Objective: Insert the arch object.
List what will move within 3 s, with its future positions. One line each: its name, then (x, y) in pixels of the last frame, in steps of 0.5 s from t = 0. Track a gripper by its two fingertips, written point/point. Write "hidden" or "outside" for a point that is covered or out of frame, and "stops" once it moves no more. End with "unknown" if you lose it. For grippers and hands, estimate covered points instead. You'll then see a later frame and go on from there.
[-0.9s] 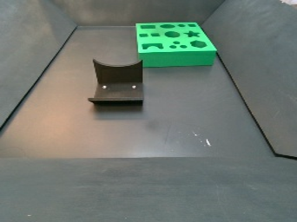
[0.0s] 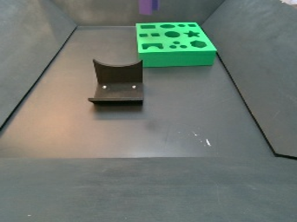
purple arch block: (148, 6) (145, 9) (143, 14) (145, 19) (152, 23) stops
robot gripper: outside outside outside outside (151, 4)/(150, 1) (152, 6)/(151, 3) (149, 12)/(149, 8)

